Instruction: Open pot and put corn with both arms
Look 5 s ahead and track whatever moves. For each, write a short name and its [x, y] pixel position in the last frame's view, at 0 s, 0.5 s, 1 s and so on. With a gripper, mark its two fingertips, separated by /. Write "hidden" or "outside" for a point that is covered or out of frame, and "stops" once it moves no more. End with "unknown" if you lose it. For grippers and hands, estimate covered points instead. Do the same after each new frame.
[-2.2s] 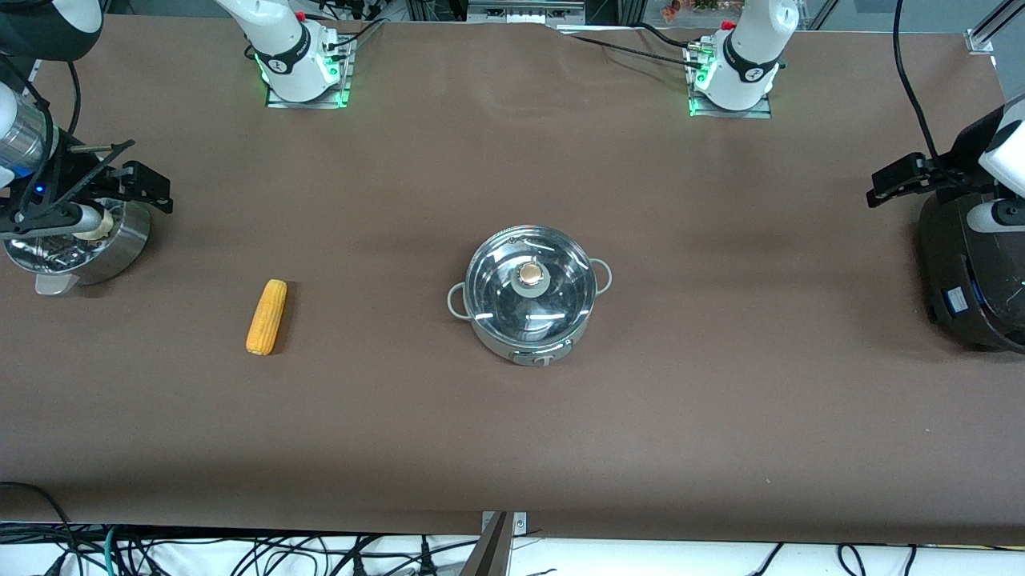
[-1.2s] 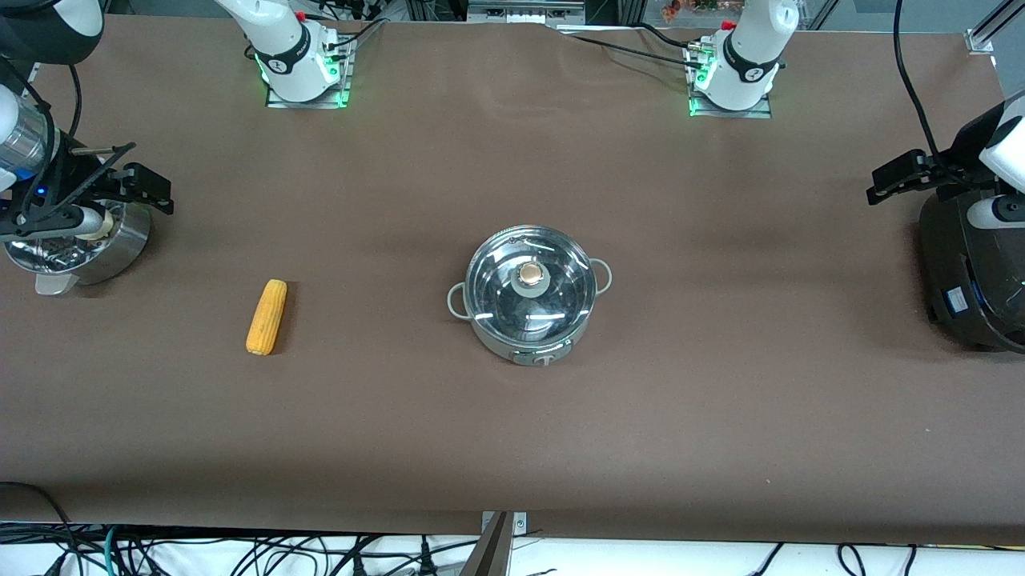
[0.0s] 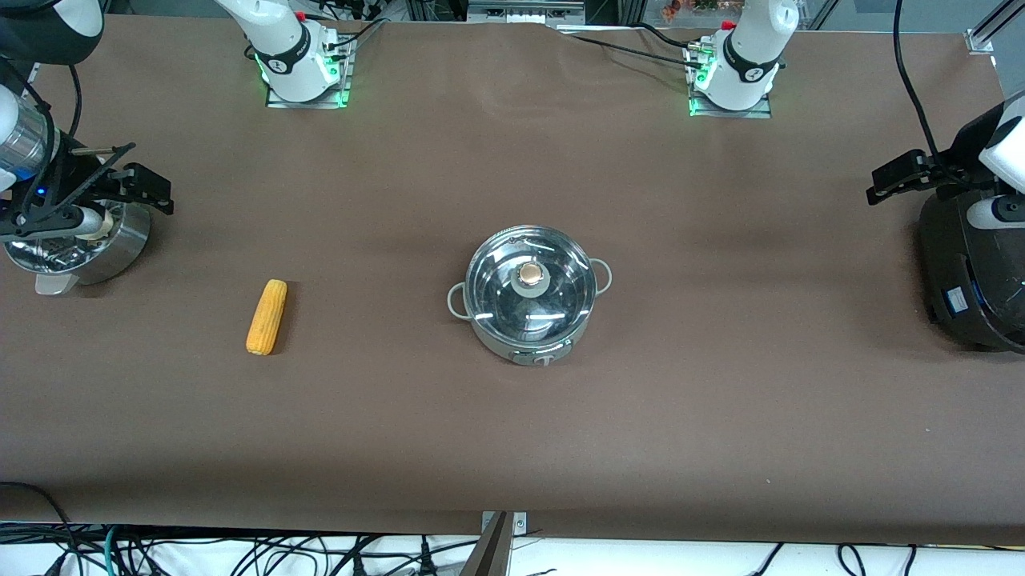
robot's left gripper: [871, 198]/[936, 196] [871, 198]/[936, 196] [871, 198]/[936, 196] [871, 198]/[936, 196] [871, 197]/[936, 196] [869, 197]/[934, 195] [860, 199]/[924, 197] [806, 202]/[868, 204] [677, 210]/[734, 203] [570, 231]/[622, 219] [514, 254]/[562, 241]
robot's right gripper: [105, 215]/[168, 209] [105, 215]/[168, 209] [105, 215]/[168, 209] [101, 215]/[164, 210] [140, 262]/[196, 257] [181, 306]/[231, 302] [217, 321]/[261, 319] [240, 325]/[281, 324] [249, 326]/[285, 325] [259, 327]/[279, 326] [251, 324]/[271, 324]

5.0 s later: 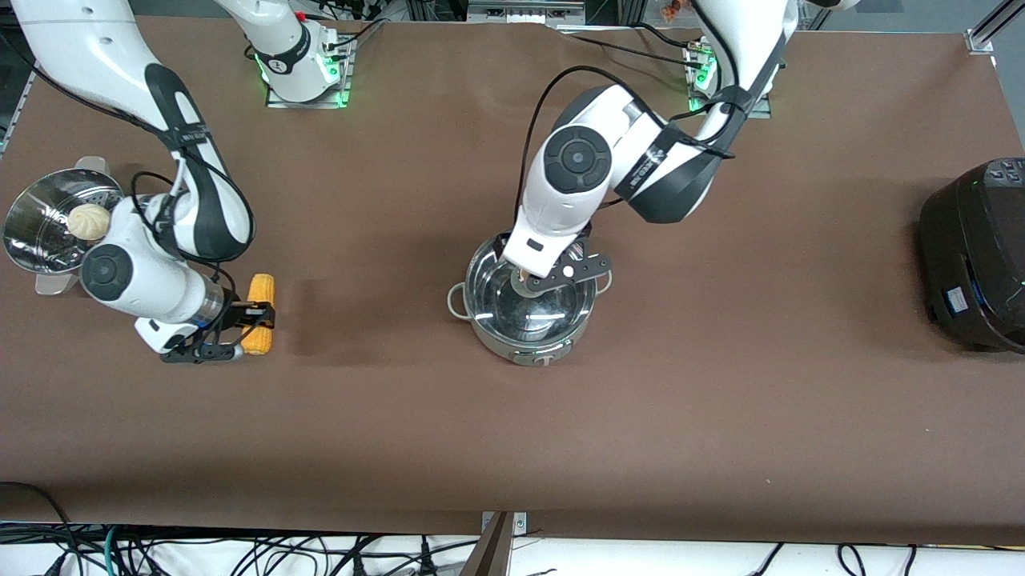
yellow corn cob: [258, 314] [205, 298] [174, 278] [191, 274] [194, 274] [229, 269] [291, 259] [363, 249] [466, 256] [519, 268] [529, 281]
glass pot lid with knob: [530, 283] [530, 283] [530, 283] [530, 283] [530, 283] [534, 283] [600, 285] [677, 285] [745, 290] [764, 306] [762, 313]
robot's left gripper: [512, 256]/[560, 243] [506, 272]/[553, 260] [509, 279]/[553, 268] [516, 281]/[548, 273] [517, 281]/[542, 275] [518, 278]/[543, 272] [562, 276]/[589, 270] [667, 278]/[695, 277] [751, 281]/[778, 285] [760, 301]/[784, 306] [753, 306]/[776, 312]
robot's right gripper: [249, 324]/[269, 323] [195, 310]/[219, 309] [163, 291]/[190, 289] [183, 288]/[210, 285] [189, 288]/[208, 286] [222, 284]/[241, 282] [254, 278]/[274, 276] [352, 263]/[371, 262] [465, 270]/[483, 270] [511, 279]/[528, 278] [526, 289]/[542, 288]

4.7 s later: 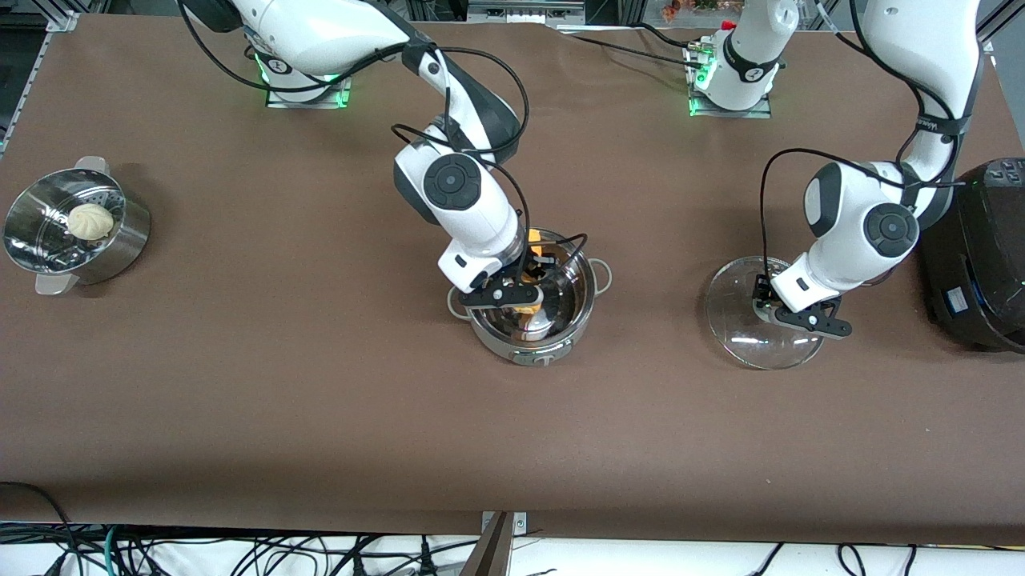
yellow corn cob: [530, 272] [529, 285] [527, 299] stops
robot's left gripper: [760, 304]/[784, 309] [753, 306]/[775, 312] [747, 303]/[781, 312] [746, 297]/[788, 308] [770, 284]/[816, 294] [814, 254]/[867, 261] [877, 193]/[943, 195] [902, 186]/[973, 179] [889, 200]/[957, 193] [875, 195]/[938, 184] [871, 189]/[935, 182]
robot's right gripper: [519, 282]/[536, 282] [527, 294]/[543, 293] [518, 311]/[533, 310] [519, 312]/[538, 311] [506, 313]/[550, 310] [475, 295]/[525, 289] [335, 281]/[392, 267] [205, 268]/[267, 257] [120, 253]/[179, 251] [113, 199]/[173, 198] [118, 198]/[178, 197]

